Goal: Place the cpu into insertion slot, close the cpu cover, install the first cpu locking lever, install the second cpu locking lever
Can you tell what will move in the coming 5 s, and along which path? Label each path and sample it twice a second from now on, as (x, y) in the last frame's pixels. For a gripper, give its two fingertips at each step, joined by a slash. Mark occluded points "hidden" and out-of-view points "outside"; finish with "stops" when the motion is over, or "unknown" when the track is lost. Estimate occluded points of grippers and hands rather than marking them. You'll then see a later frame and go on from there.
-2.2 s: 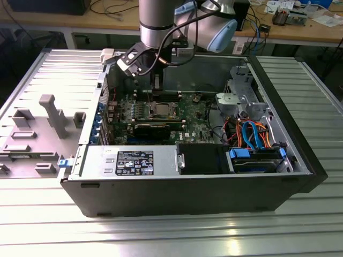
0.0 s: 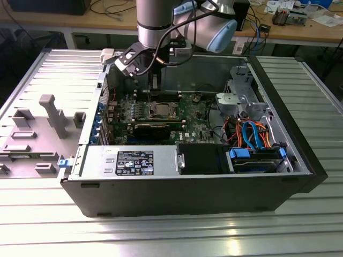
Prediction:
gripper: (155, 100)/(155, 99) (154, 100)/(154, 99) (154, 100)/(154, 99) (154, 100)/(154, 99) (156, 100)/(156, 100) (156, 100)/(156, 100) (156, 100)/(156, 100) (156, 101)/(156, 100) (156, 102)/(156, 102) (155, 107)/(155, 107) (155, 108)/(155, 107)

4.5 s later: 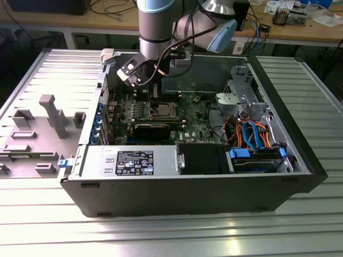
gripper: (155, 107)/(155, 107) (155, 108)/(155, 107) (155, 107)/(155, 106) (158, 106)/(158, 106) (159, 104)/(159, 104) (159, 104)/(159, 104) (161, 104)/(161, 104) stops

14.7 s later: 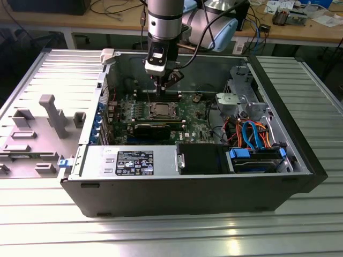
gripper: (161, 94)/(161, 94) (161, 94)/(161, 94) (161, 94)/(161, 94) (161, 95)/(161, 94) (161, 95)/(161, 94) (161, 95)/(161, 94) (161, 95)/(161, 95) (161, 93)/(161, 93) (160, 92)/(160, 92) (155, 92)/(155, 92) (153, 92)/(153, 92)

